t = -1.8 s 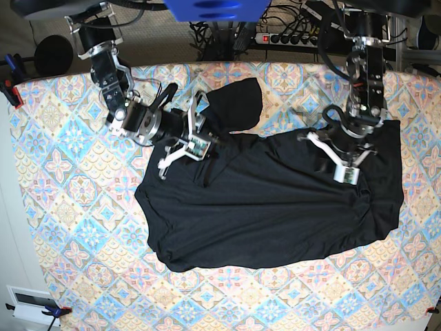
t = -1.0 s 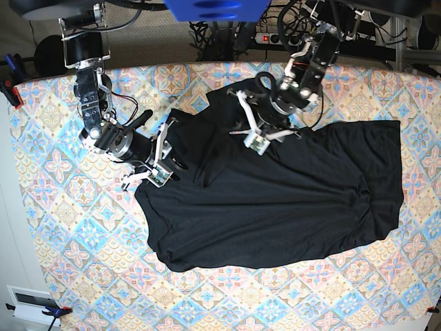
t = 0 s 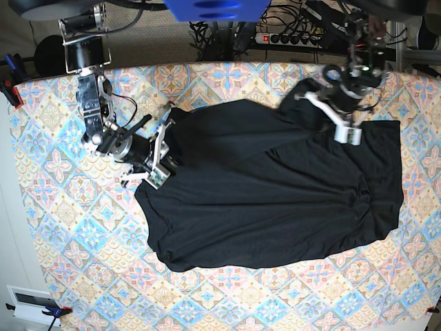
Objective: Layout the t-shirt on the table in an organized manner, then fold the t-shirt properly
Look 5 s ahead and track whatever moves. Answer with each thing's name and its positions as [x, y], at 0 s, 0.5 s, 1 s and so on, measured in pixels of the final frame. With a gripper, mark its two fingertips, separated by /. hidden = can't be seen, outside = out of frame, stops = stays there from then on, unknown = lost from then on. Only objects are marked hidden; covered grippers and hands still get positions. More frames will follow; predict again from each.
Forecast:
black long-sleeved t-shirt: [269, 185] [273, 187] [277, 188] [278, 188] [278, 188] [278, 188] [278, 188] [272, 188] [236, 187] [220, 186] [219, 186]
robot's left gripper: [310, 130]/[309, 129] [373, 124]/[371, 125] [366, 113]/[364, 114] [365, 101]/[354, 103] [367, 101]/[354, 105] [367, 104]/[354, 108] [389, 116]/[378, 122] [426, 124]/[418, 134] [422, 139]/[416, 150] [374, 183]/[365, 191] [345, 197]/[335, 204]
robot's right gripper: [176, 162]/[170, 169] [159, 158]/[154, 165] [139, 197]/[132, 202] [147, 184]/[138, 188] [141, 197]/[132, 201] [146, 187]/[134, 191] [145, 188]/[143, 188] [116, 193]/[115, 193] [63, 194]/[62, 194] [58, 194]/[57, 194] [66, 194]/[64, 194]

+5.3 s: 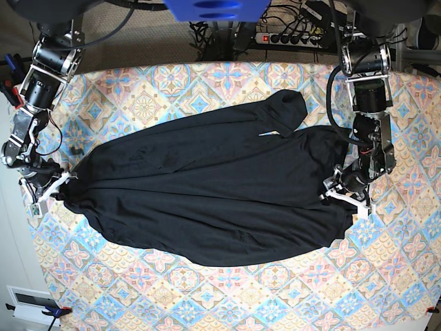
robot's left gripper: [330, 191]/[319, 196] [331, 221]/[331, 222] [343, 237]/[339, 239] [364, 198]/[347, 205] [357, 174]/[341, 179] [346, 150]/[345, 150] [368, 138]/[367, 139] [384, 121]/[374, 124] [326, 116]/[311, 117] [270, 124]/[253, 116] [263, 116]/[257, 112]
robot's right gripper: [67, 194]/[66, 194] [68, 194]/[67, 195] [68, 190]/[66, 191] [69, 186]/[68, 186] [70, 186]/[69, 186] [70, 187]/[69, 187] [71, 179]/[70, 179] stops

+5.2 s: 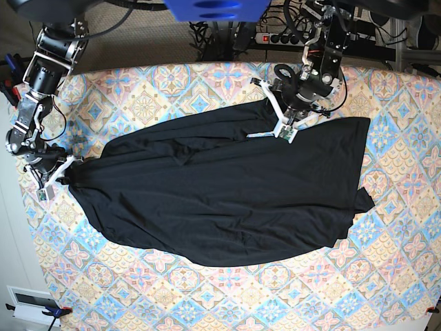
robot's left gripper: [275, 116]/[269, 112] [278, 121]/[266, 117] [265, 116]/[253, 108] [294, 112]/[293, 111] [321, 106]/[320, 106] [324, 103]/[318, 102] [344, 121]/[343, 121] stops
robot's right gripper: [71, 178]/[70, 178] [71, 179]/[70, 179] [71, 178]/[70, 179] [71, 179]/[70, 179] [69, 175]/[68, 175] [65, 174]/[64, 174] [65, 174]/[64, 174] [68, 163]/[54, 167] [108, 141]/[95, 149] [94, 152]/[81, 161] [104, 146]/[92, 157]

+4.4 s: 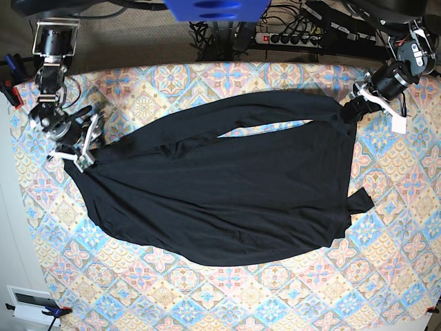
black long-sleeved t-shirt: [224, 180] [224, 180] [224, 180] [220, 178] [218, 182] [222, 191] [224, 192] stops
robot's left gripper: [344, 121]/[344, 121] [345, 122]/[344, 122] [345, 122]/[344, 122] [353, 123]/[352, 123] [365, 128]/[364, 128] [364, 154]/[363, 155] [353, 154]/[353, 154] [333, 141]/[332, 141] [342, 126]/[336, 127] [340, 112]/[327, 115] [330, 120]/[317, 124]
robot's right gripper: [98, 146]/[86, 155] [104, 147]/[92, 157] [103, 152]/[103, 152] [93, 138]/[92, 139] [82, 135]/[82, 136] [76, 163]/[75, 163] [87, 176]/[86, 176] [86, 172]/[86, 172] [92, 171]/[92, 171] stops

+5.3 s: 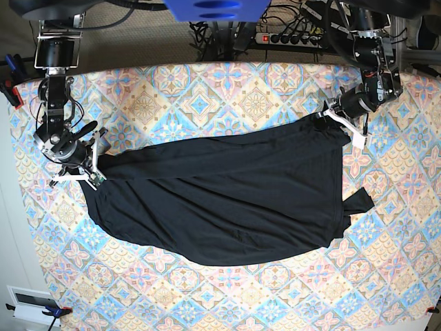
black long-sleeved t-shirt: [225, 192] [230, 185] [232, 184] [233, 183] stops
robot's left gripper: [318, 123]/[317, 123] [355, 121]/[354, 122] [365, 124]/[364, 124] stops
robot's right gripper: [91, 171]/[91, 172] [97, 160]/[97, 160] [101, 138]/[101, 138] [108, 155]/[108, 156] [111, 147]/[102, 158] [99, 140]/[89, 150] [99, 133]/[88, 139] [98, 136]/[88, 138] [112, 134]/[102, 135] [112, 136]/[102, 137] [117, 143]/[108, 144]

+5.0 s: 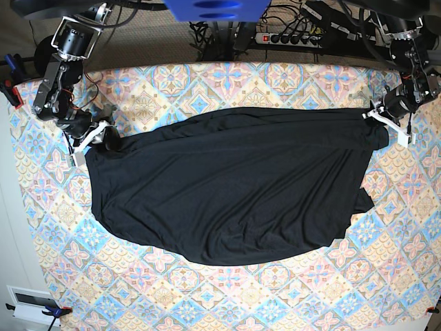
black long-sleeved t-shirt: [234, 181] [234, 181] [231, 174] [230, 183] [229, 193] stops
robot's left gripper: [367, 124]/[366, 124] [367, 123]/[366, 123] [371, 123]/[370, 123] [380, 142]/[379, 142] [379, 165]/[378, 165] [373, 183]/[373, 184] [352, 192]/[352, 193] [356, 186]/[356, 187] [366, 175]/[352, 181] [369, 151]/[357, 160] [362, 150]/[353, 161]
robot's right gripper: [117, 143]/[108, 144] [116, 146]/[116, 146] [106, 114]/[105, 114] [92, 124]/[92, 124] [90, 143]/[90, 143] [88, 154]/[88, 154] [83, 145]/[83, 145] [89, 145]/[89, 145] [91, 156]/[86, 156] [105, 154]/[100, 155] [115, 156]/[110, 157]

